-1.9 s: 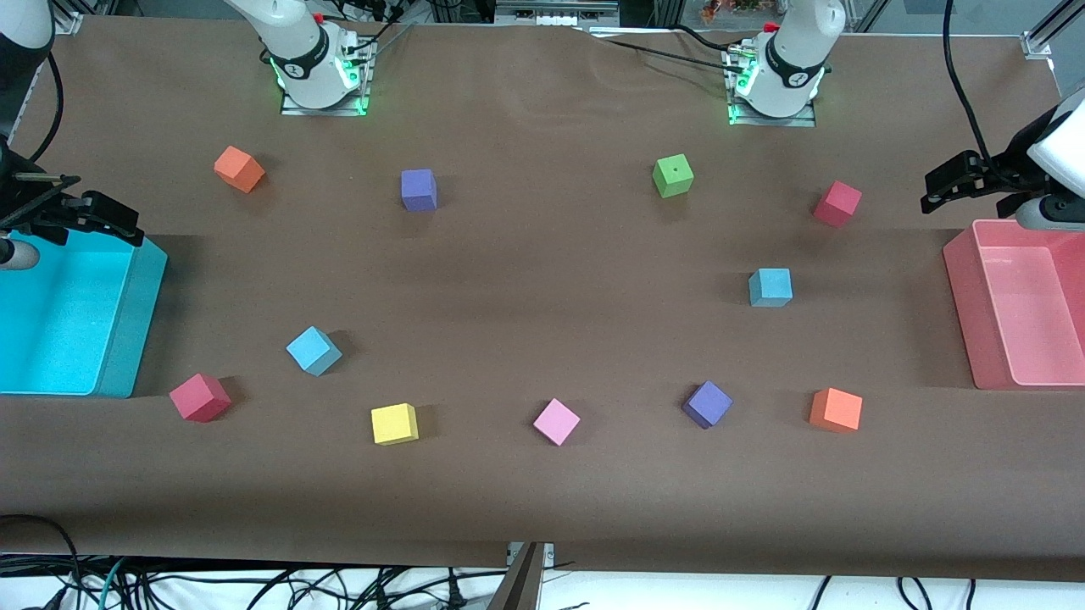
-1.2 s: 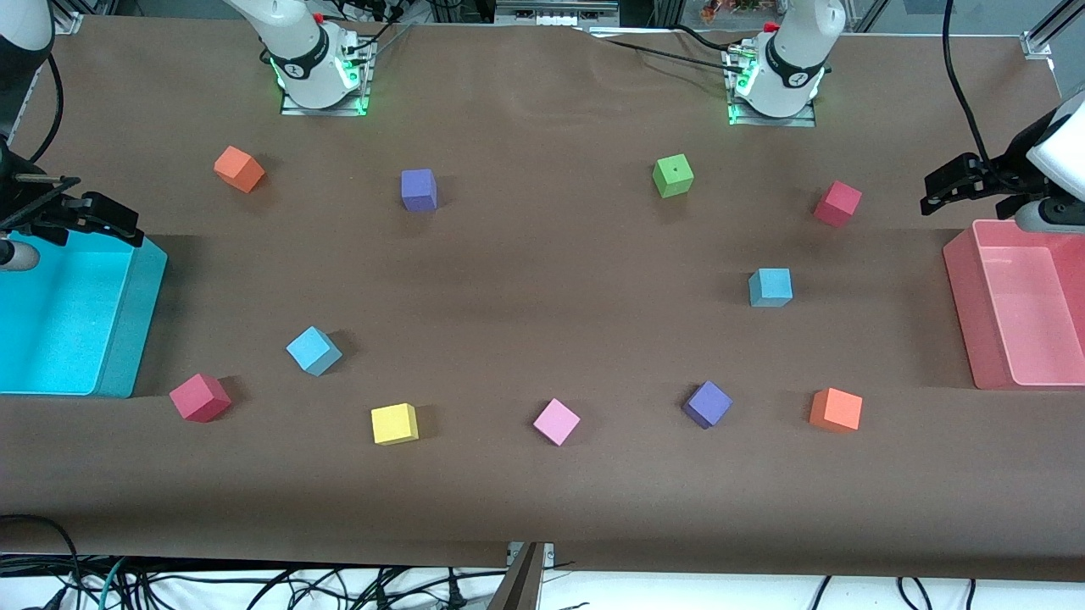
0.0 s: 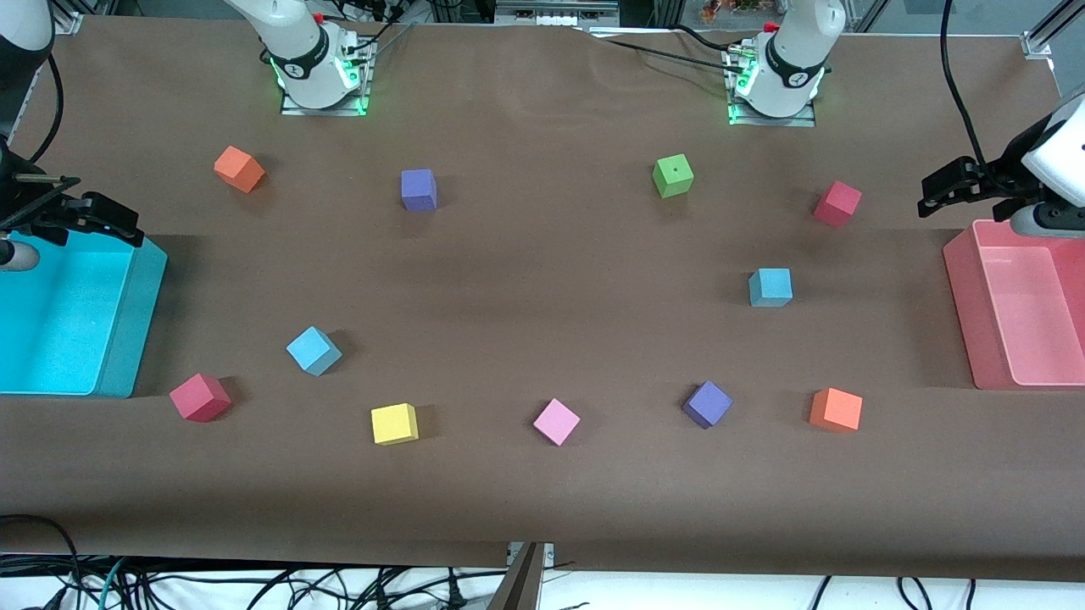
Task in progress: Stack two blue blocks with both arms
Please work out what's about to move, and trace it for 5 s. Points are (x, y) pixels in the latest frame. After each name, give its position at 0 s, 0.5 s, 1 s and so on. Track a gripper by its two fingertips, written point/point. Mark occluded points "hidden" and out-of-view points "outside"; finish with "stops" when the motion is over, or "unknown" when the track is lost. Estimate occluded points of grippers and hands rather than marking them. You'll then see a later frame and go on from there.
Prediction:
light blue block: (314, 351) (314, 351) (314, 351) (314, 351) (314, 351) (314, 351) (327, 348) (362, 342) (409, 331) (500, 300) (551, 281)
robot's right gripper: (71, 240)/(139, 242) (81, 245)/(148, 246) (173, 278)/(233, 271) (222, 323)/(272, 301) (265, 351)/(306, 321) (289, 357)/(326, 326) (297, 359)/(332, 329) (314, 354)/(338, 337) (397, 330)/(425, 319) (486, 296)/(515, 292) (535, 276)/(563, 273)

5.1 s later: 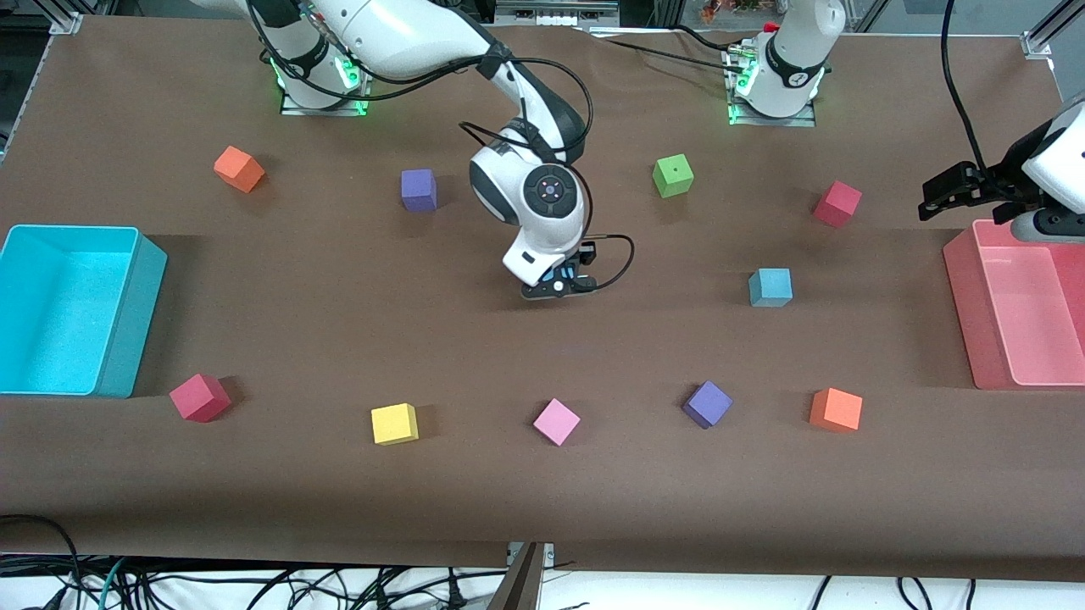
robot's left gripper: (923, 213)/(992, 216) (920, 217)/(988, 219) (917, 219)/(984, 222) (909, 223)/(976, 227) (890, 241)/(955, 245) (872, 251)/(933, 256) (819, 271)/(873, 277) (778, 283)/(826, 289) (764, 295)/(809, 301) (758, 292)/(802, 297) (755, 289)/(793, 293)
robot's right gripper: (542, 271)/(570, 269) (558, 268)/(585, 266) (553, 273)/(597, 267) (514, 296)/(558, 276) (465, 322)/(496, 284) (455, 343)/(473, 297) (460, 349)/(469, 303) (476, 333)/(479, 288) (487, 319)/(487, 274) (502, 312)/(501, 268) (518, 307)/(518, 263)

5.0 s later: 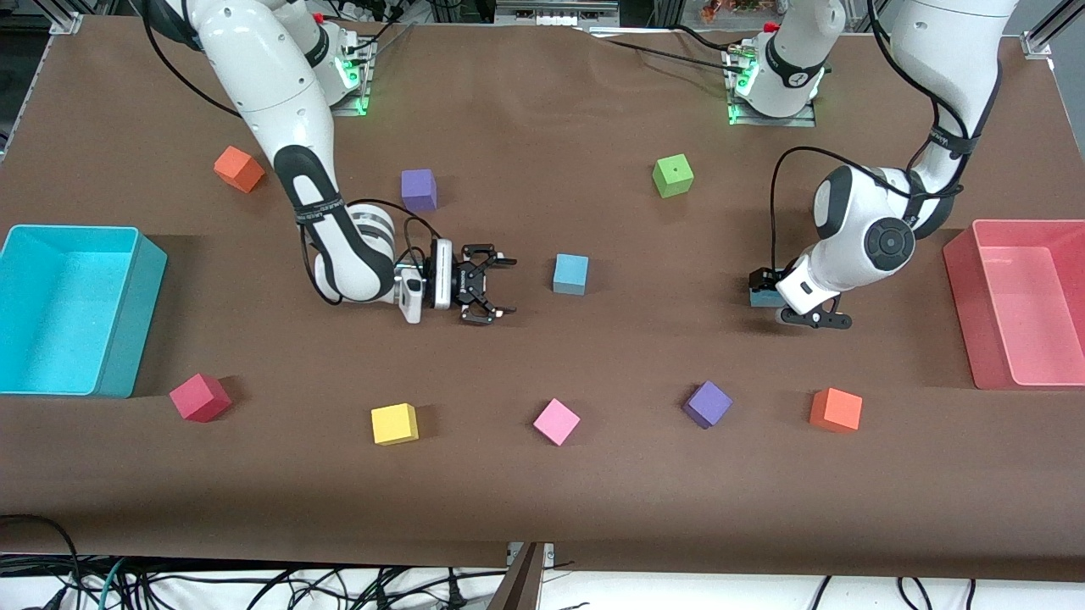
light blue block: (770, 286) (773, 288) (730, 270) (641, 260) (576, 266) hidden hidden hidden hidden (570, 261) (570, 261)
robot's left gripper: (755, 288)/(793, 293) (763, 292)/(790, 294) (725, 273)/(755, 271) (618, 259)/(648, 255) (559, 268)/(587, 265) (555, 269)/(583, 265) (558, 270)/(585, 267) (549, 267)/(586, 263) (553, 265)/(600, 259) (608, 232)/(664, 224) (774, 267)/(831, 254)
robot's right gripper: (517, 308)/(517, 264) (539, 300)/(540, 257) (545, 300)/(545, 257) (547, 297)/(547, 255) (549, 295)/(549, 253) (550, 294)/(550, 252) (551, 294)/(550, 252) (551, 294)/(550, 252) (550, 295)/(550, 253) (514, 329)/(514, 286) (439, 351)/(441, 303)

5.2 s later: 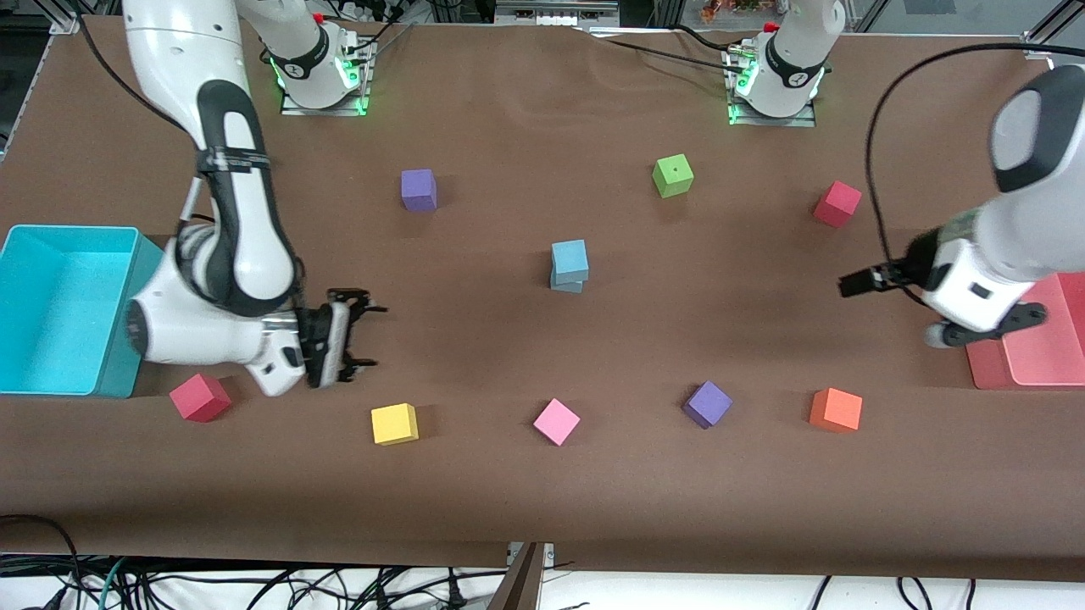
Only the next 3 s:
robot's left gripper: (842, 289)/(899, 275) (909, 296)/(969, 285) (929, 260)/(997, 262) (945, 239)/(1018, 242) (940, 240)/(1012, 241) stops
robot's right gripper: (375, 360)/(385, 312) (270, 368)/(302, 323) (155, 383)/(204, 340) (28, 355)/(97, 320) (45, 265)/(114, 253) (73, 240)/(139, 232) (86, 234)/(151, 234)

